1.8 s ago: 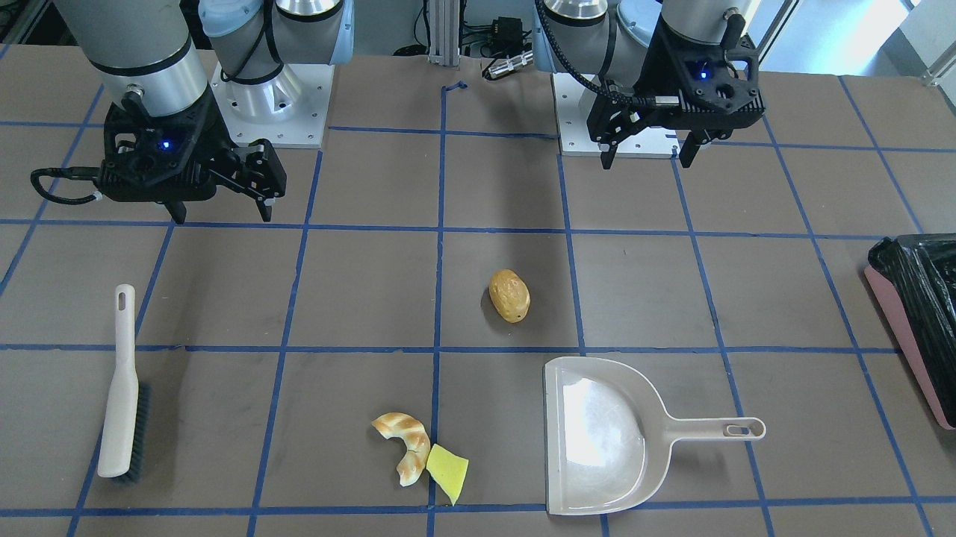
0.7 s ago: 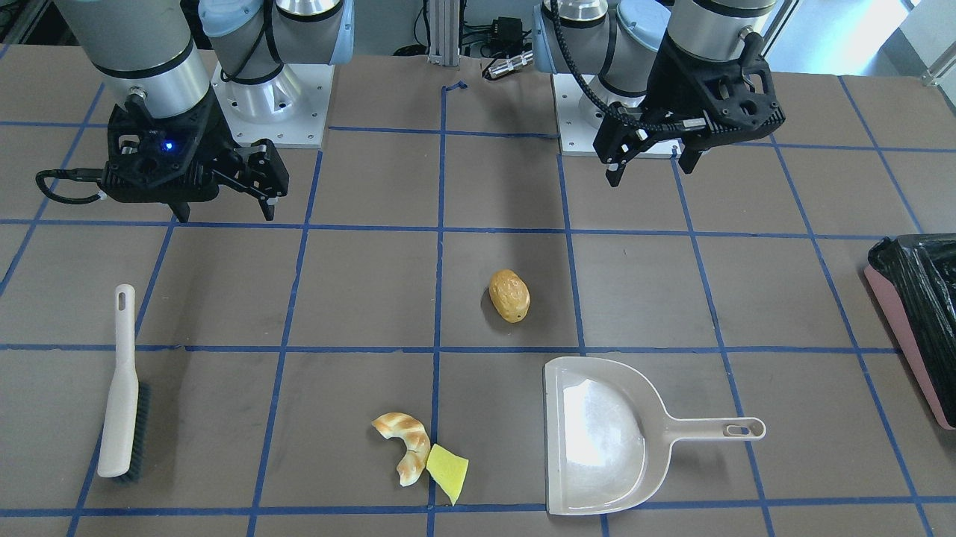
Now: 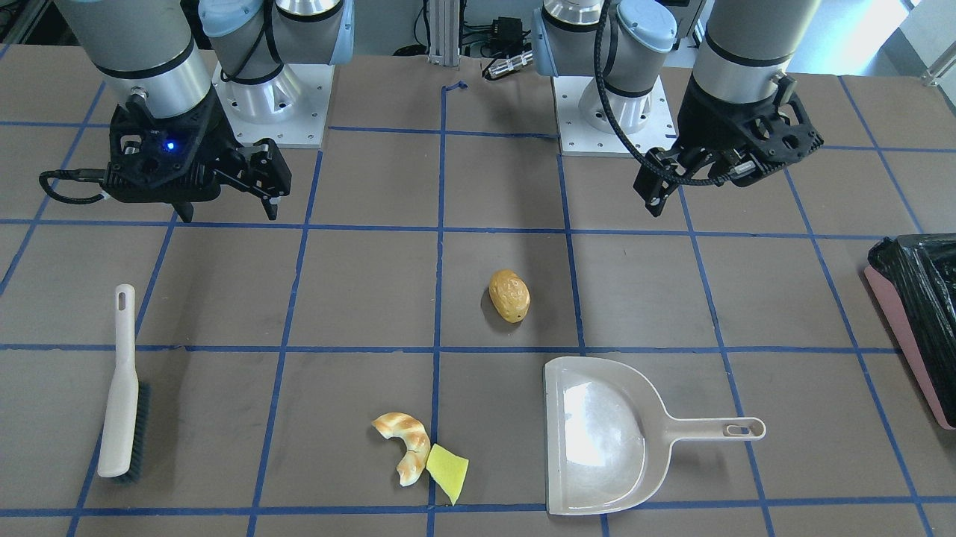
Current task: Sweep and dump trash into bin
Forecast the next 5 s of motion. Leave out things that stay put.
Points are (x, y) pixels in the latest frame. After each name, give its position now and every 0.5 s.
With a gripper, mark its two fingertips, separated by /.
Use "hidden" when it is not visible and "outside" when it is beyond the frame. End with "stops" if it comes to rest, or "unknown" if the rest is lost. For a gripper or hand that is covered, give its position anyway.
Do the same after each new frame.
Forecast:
robot's left gripper: (711, 186)/(654, 214) (719, 229)/(674, 268) (723, 282)/(698, 333) (729, 345)/(720, 395) (738, 382)/(734, 434) (736, 412)/(741, 461) (729, 418)/(739, 468) (714, 416)/(725, 465) (706, 410)/(715, 454) (705, 425)/(709, 447) (713, 429)/(716, 450)
robot's right gripper: (271, 215)/(194, 217) (267, 212)/(190, 213) (201, 224)/(125, 229) (175, 239)/(103, 245) (180, 260)/(114, 267) (171, 277)/(109, 284) (169, 308)/(106, 317) (159, 317)/(96, 326) (160, 308)/(102, 316) (164, 311)/(114, 318) (154, 319)/(111, 324)

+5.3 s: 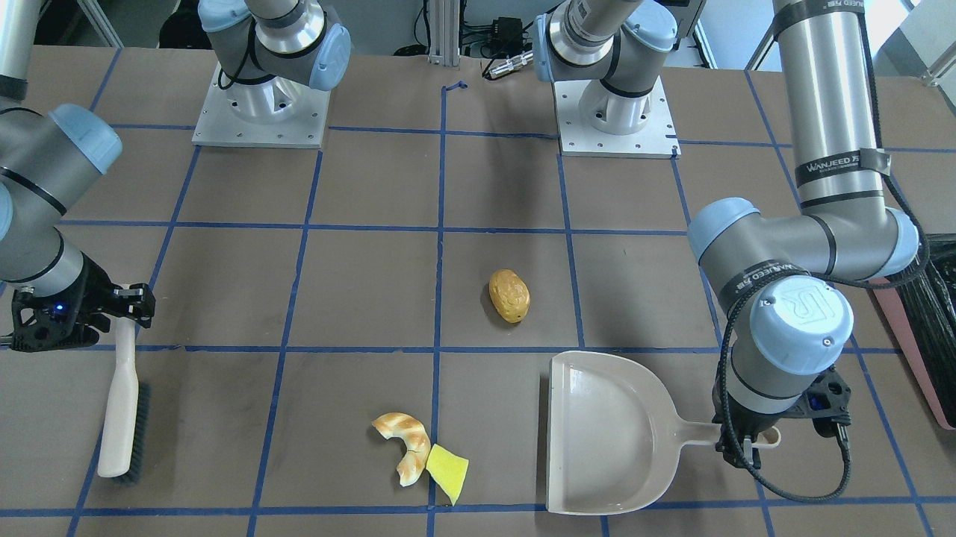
white hand brush: (121, 394) (120, 395) (121, 396) (140, 402) (183, 415) (234, 421) (286, 425) (337, 429) (390, 430) (439, 431) (459, 430)
white dustpan: (624, 433) (601, 451) (579, 470) (567, 492) (554, 484) (549, 475) (547, 470) (544, 464) stops
croissant: (406, 445) (406, 445) (406, 445) (406, 445) (406, 445) (406, 445) (406, 445) (406, 445) (437, 453) (473, 462) (492, 458)
yellow sponge piece: (447, 471) (447, 471) (447, 471) (447, 471) (447, 471) (447, 471) (447, 471) (447, 471) (461, 493) (479, 516) (497, 513)
robot's left gripper: (719, 426)/(722, 448) (709, 427)/(713, 450) (676, 458)/(680, 481) (667, 490)/(671, 514) (650, 473)/(653, 497) (644, 455)/(646, 478) stops
robot's right gripper: (148, 322)/(107, 326) (144, 322)/(117, 324) (138, 321)/(121, 323) (150, 324)/(132, 325) (208, 337)/(190, 337) (275, 344)/(258, 343) (317, 345)/(300, 345) (355, 348)/(339, 348) (401, 345)/(385, 344) (459, 353)/(444, 352) (502, 347)/(486, 347)

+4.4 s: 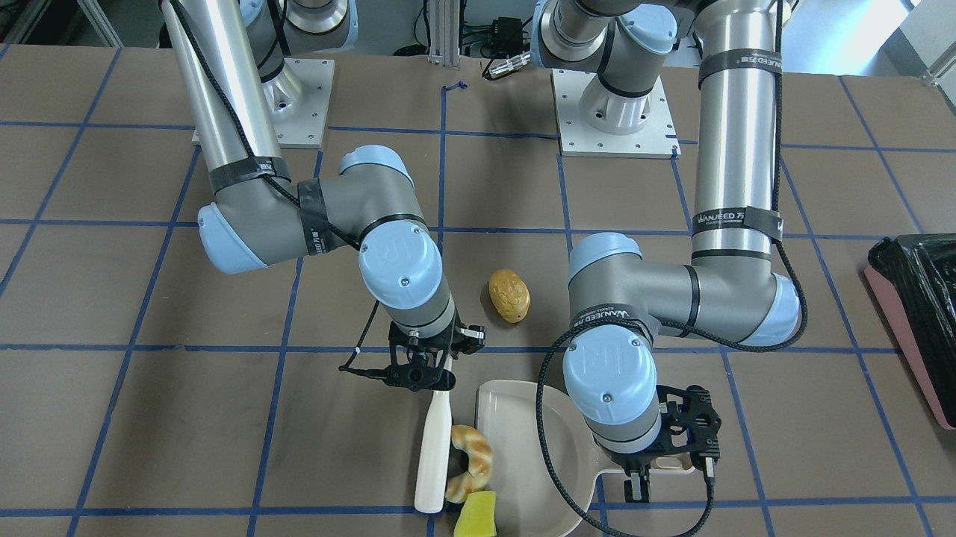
white hand brush: (436, 431) (456, 431) (477, 430) (450, 434) (395, 425) (369, 389) (390, 346) (410, 303) (434, 269) (471, 265) (530, 276)
white dustpan: (544, 462) (539, 459) (535, 456) (546, 448) (592, 424) (669, 383) (649, 350) (629, 317) (611, 293) (601, 297) (589, 302)
brown potato: (509, 295) (509, 295) (509, 295) (509, 295) (509, 295) (509, 295) (509, 295) (509, 295) (509, 295) (515, 295) (561, 294)
croissant: (471, 462) (490, 459) (509, 455) (530, 446) (572, 422) (642, 383) (624, 351) (606, 319) (589, 295) (580, 300) (595, 300)
yellow sponge piece: (476, 516) (495, 513) (514, 510) (534, 501) (578, 475) (653, 435) (635, 398) (617, 360) (601, 332) (590, 336) (586, 339)
robot's left gripper: (639, 452)/(641, 475) (640, 452)/(642, 475) (635, 452)/(637, 475) (634, 450)/(635, 472) (692, 431)/(693, 454) (767, 381)/(771, 403) (763, 326)/(768, 345) (723, 284)/(728, 300) (688, 273)/(692, 289) (678, 278)/(682, 294) (667, 284)/(670, 299)
robot's right gripper: (452, 352)/(436, 351) (497, 349)/(481, 348) (514, 341)/(498, 341) (470, 346)/(452, 345) (411, 347)/(392, 346) (390, 304)/(373, 303) (386, 241)/(370, 239) (424, 213)/(409, 210) (450, 207)/(437, 204) (486, 205)/(472, 203) (545, 218)/(531, 217)

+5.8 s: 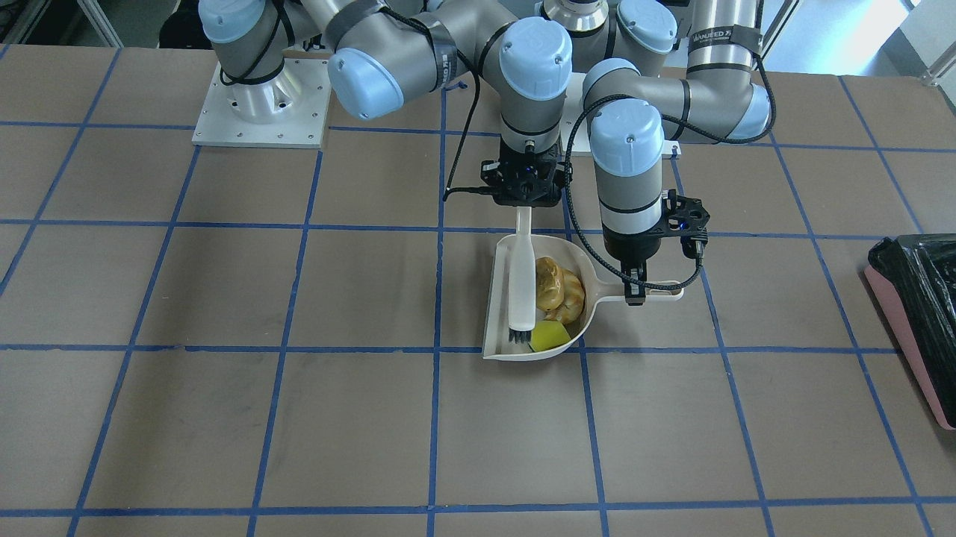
white hand brush: (521, 270) (455, 281) (389, 293) (296, 326) (202, 353) (133, 373) (127, 378) (122, 383) (118, 387) stops
white dustpan: (554, 297) (579, 289) (604, 281) (709, 276) (839, 277) (932, 277) hidden hidden hidden hidden hidden
brown potato: (548, 283) (567, 275) (586, 266) (691, 261) (823, 260) (917, 260) hidden hidden hidden hidden hidden
croissant: (568, 298) (594, 292) (620, 285) (726, 279) (858, 276) (953, 274) hidden hidden hidden hidden hidden
yellow sponge piece: (548, 336) (570, 329) (593, 322) (701, 320) (841, 320) (941, 321) hidden hidden hidden hidden hidden
robot's left gripper: (634, 288)/(635, 304) (631, 291)/(630, 308) (682, 296)/(680, 313) (808, 284)/(811, 303) (942, 274)/(950, 293) outside outside outside outside outside outside
robot's right gripper: (530, 202)/(515, 202) (470, 184)/(453, 183) (402, 205)/(384, 204) (305, 249)/(287, 250) (198, 275)/(179, 275) (159, 299)/(141, 299) (144, 314)/(126, 313) (143, 318)/(126, 317) (146, 314)/(129, 313) (144, 316)/(128, 315) (147, 318)/(122, 317)

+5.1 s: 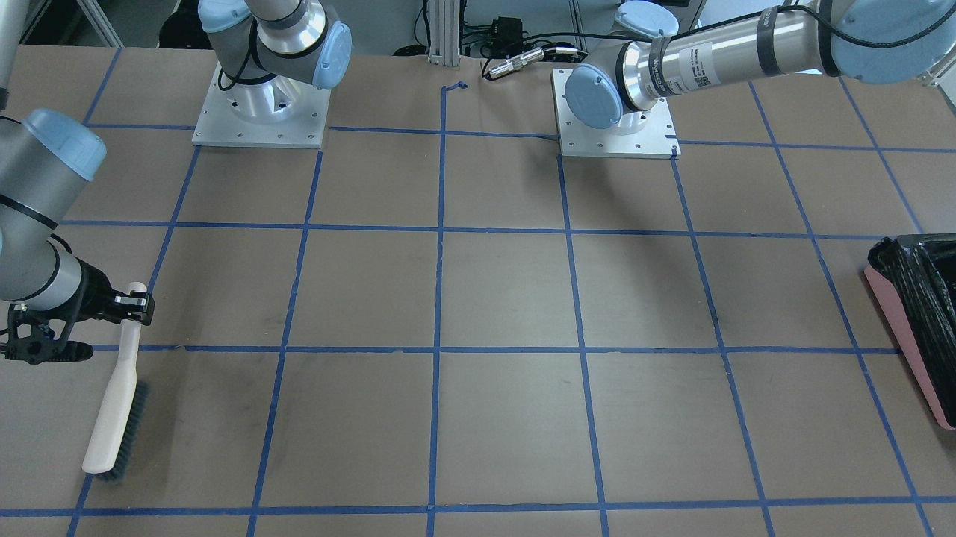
white dustpan: hidden hidden hidden hidden hidden hidden (845, 443) (769, 463) (715, 488) (678, 501) (655, 464)
robot's left gripper: outside outside outside outside outside outside outside (876, 466)/(883, 491) (826, 484)/(835, 509) (785, 490)/(794, 515) (735, 446)/(739, 469)
robot's right gripper: (148, 318)/(121, 317) (151, 319)/(116, 318) (144, 328)/(92, 324) (121, 315)/(54, 309) (106, 272)/(31, 268) (185, 251)/(103, 255) (203, 242)/(121, 246) (210, 217)/(129, 222) (223, 218)/(143, 221) (230, 216)/(150, 219) (232, 218)/(152, 220)

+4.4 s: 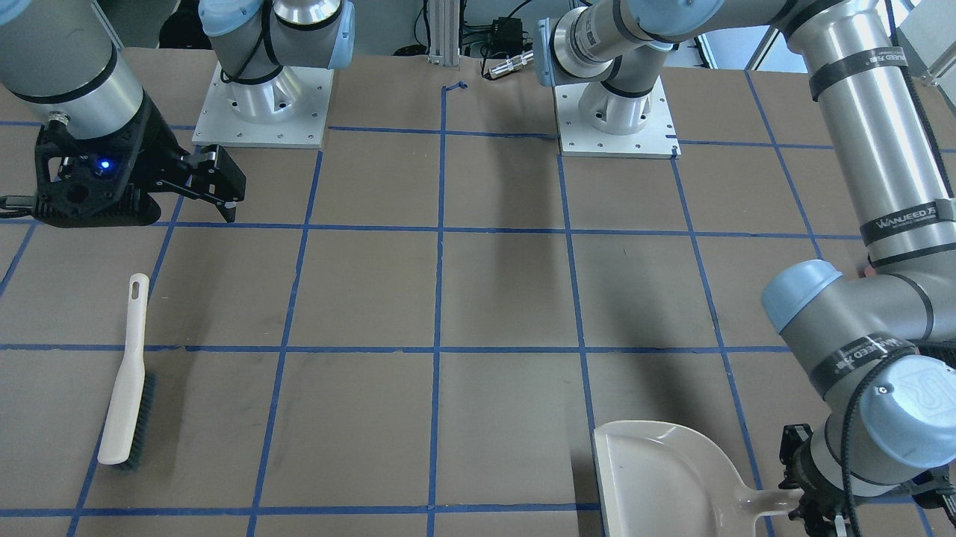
white dustpan: (681, 506) (658, 469) (636, 434) stops
robot's left gripper: (789, 491)/(798, 516) (739, 453)/(744, 475) (731, 427)/(735, 449) (735, 422)/(740, 443) (730, 416)/(734, 437) (730, 395)/(742, 451) (768, 384)/(784, 447) (833, 354)/(848, 422) (824, 298)/(814, 361) (736, 269)/(681, 309) (673, 248)/(600, 256)

